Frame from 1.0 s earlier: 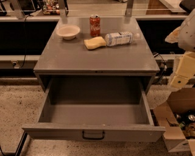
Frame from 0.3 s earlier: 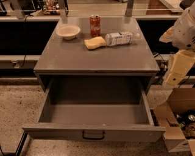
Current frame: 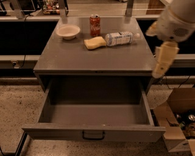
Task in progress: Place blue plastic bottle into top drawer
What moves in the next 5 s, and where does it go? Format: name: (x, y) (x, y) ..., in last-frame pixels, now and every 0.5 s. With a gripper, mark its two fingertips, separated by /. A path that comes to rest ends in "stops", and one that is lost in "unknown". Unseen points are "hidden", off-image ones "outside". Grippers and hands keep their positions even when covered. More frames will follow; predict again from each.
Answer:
clear plastic bottle with blue label: (121, 39) (121, 39) (121, 39) (121, 39) (121, 39) (121, 39) (123, 41) (124, 40) (124, 39) (117, 39) (117, 33)
robot gripper: (156, 76)/(147, 34) (140, 55)/(127, 20) (129, 49)/(117, 19) (125, 49)/(115, 21) (122, 50)/(113, 24) (121, 52)/(113, 29) (119, 52)/(114, 37) (120, 50)/(114, 37) (120, 48)/(114, 36) (114, 46)/(107, 32) (113, 38)/(108, 21)

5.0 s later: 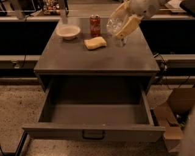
clear plastic bottle with blue label: (117, 33) (113, 38) (111, 48) (107, 65) (103, 82) (98, 95) (99, 99) (104, 100) (109, 102) (101, 101) (92, 101)
robot gripper: (113, 38)/(108, 21) (110, 45)/(105, 25) (108, 54)/(102, 35) (102, 69)/(97, 51) (96, 84)/(93, 67) (92, 97)/(89, 81) (92, 102)/(90, 86) (96, 103)/(94, 88) (98, 105)/(98, 91) (96, 109)/(98, 92) (93, 112)/(97, 92)

